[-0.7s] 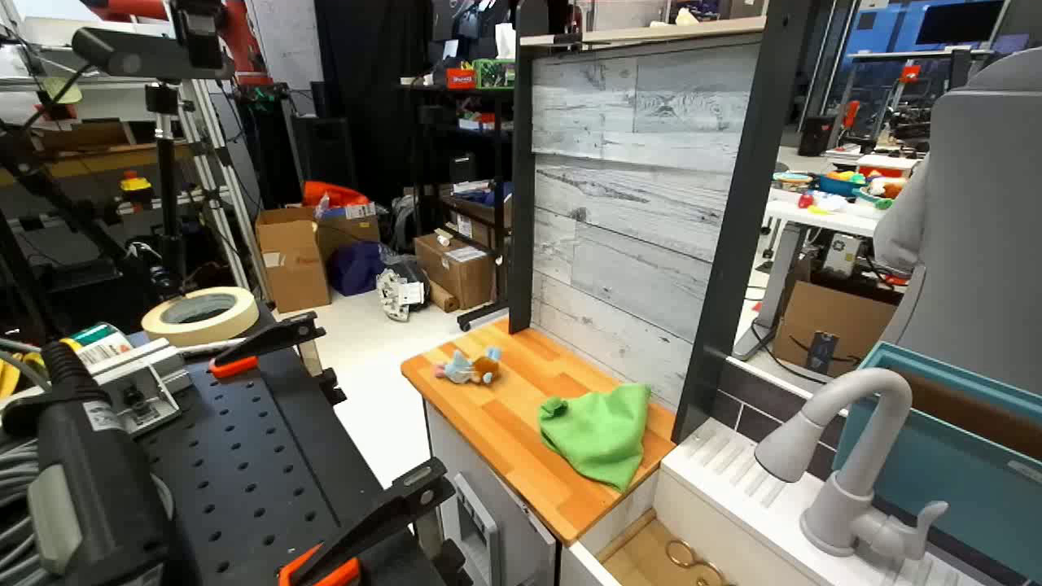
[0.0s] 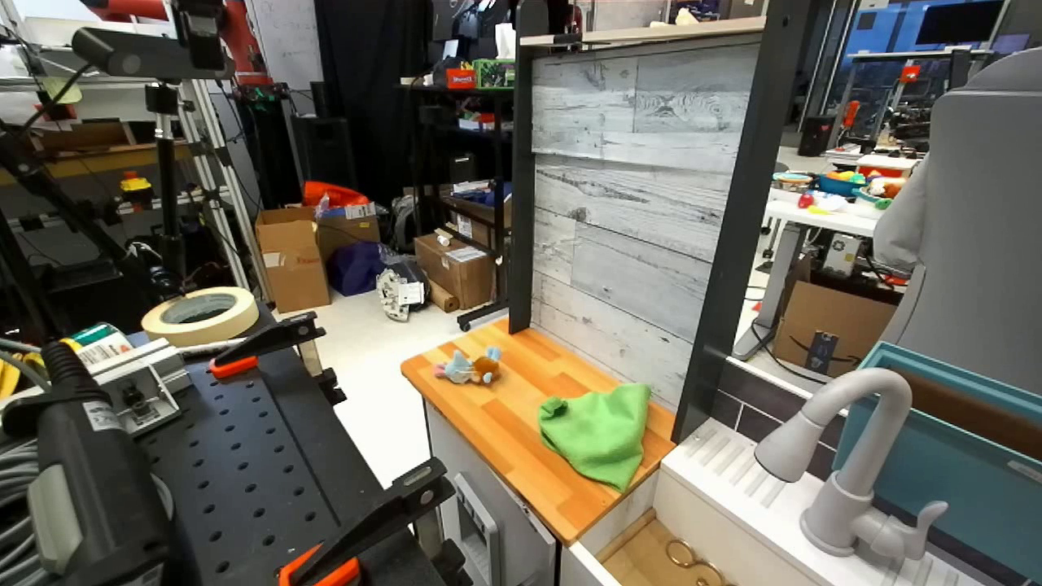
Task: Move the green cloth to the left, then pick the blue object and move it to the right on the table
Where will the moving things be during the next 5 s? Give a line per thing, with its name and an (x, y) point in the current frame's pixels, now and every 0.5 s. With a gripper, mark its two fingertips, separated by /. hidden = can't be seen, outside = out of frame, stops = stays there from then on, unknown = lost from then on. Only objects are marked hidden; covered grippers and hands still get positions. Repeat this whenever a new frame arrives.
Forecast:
green cloth: (597, 433) (597, 433) (597, 433) (597, 433) (597, 433) (597, 433) (597, 433) (592, 432) (571, 415) (539, 382) (530, 361)
gripper: (216, 67)/(202, 49) (341, 133)/(323, 110) (477, 254)/(462, 224) (541, 364)/(529, 326) (556, 384)/(544, 347) (581, 399)/(569, 360) (601, 444)/(591, 401) (608, 465)/(598, 421) (585, 446)/(572, 406) (554, 407)/(539, 374) (549, 380)/(531, 350)

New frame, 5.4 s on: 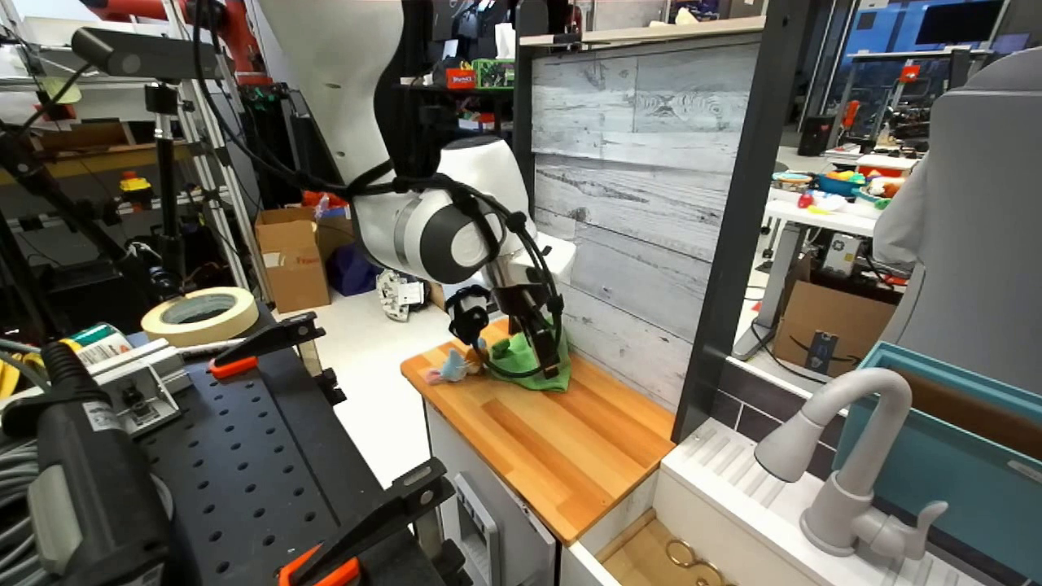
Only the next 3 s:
blue plush toy: (458, 365) (458, 365) (458, 365) (458, 365) (458, 363) (464, 354) (480, 306)
gripper: (552, 373)/(534, 341) (507, 369)/(490, 333) (478, 358)/(464, 320) (469, 364)/(455, 328) (471, 374)/(460, 347) (477, 366)/(475, 358) (488, 314)/(487, 311)

